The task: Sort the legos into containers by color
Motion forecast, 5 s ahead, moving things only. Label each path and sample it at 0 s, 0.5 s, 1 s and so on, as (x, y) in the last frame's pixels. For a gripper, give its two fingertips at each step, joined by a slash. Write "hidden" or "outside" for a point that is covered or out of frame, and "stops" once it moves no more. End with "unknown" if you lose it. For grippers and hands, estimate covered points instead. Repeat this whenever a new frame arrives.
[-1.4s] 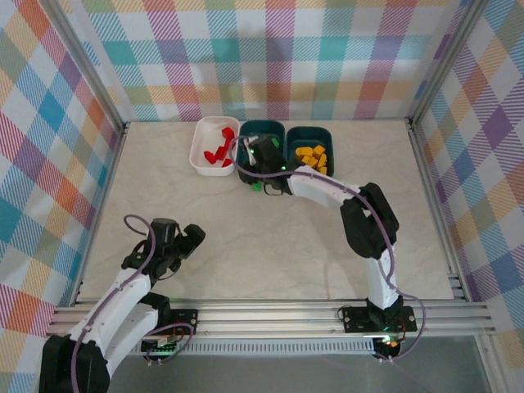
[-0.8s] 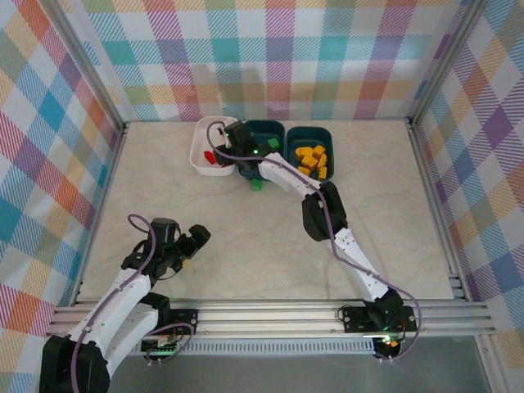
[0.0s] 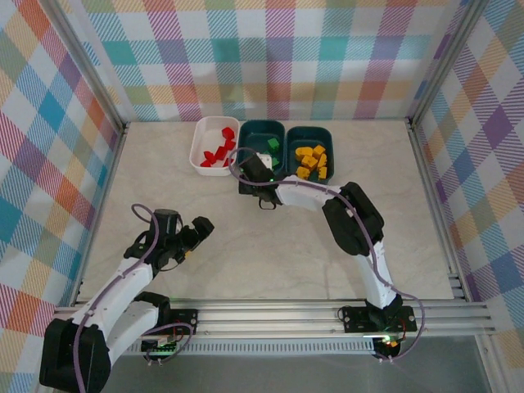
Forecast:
robot's left gripper: (191, 246)/(210, 228) (192, 247)/(210, 229) (192, 247)/(211, 229) (195, 246)/(214, 229) (208, 239)/(229, 224) (216, 235)/(238, 222) (197, 200)/(223, 188) (180, 183)/(207, 170) (167, 189)/(197, 185) (161, 195)/(189, 191) (167, 193)/(194, 191)
robot's right gripper: (247, 182)/(266, 183) (248, 183)/(266, 185) (252, 183)/(262, 184) (254, 193)/(263, 193) (251, 162)/(261, 163) (260, 153)/(274, 154) (262, 153)/(289, 152) (280, 158)/(308, 152) (314, 180)/(343, 172) (336, 178)/(365, 173) (340, 190)/(369, 186)

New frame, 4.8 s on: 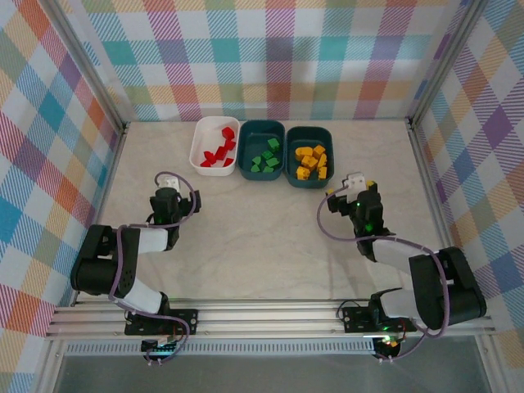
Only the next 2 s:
robot's right gripper: (334, 189)/(363, 183) (349, 191)/(377, 191) (346, 188)/(373, 188) stops

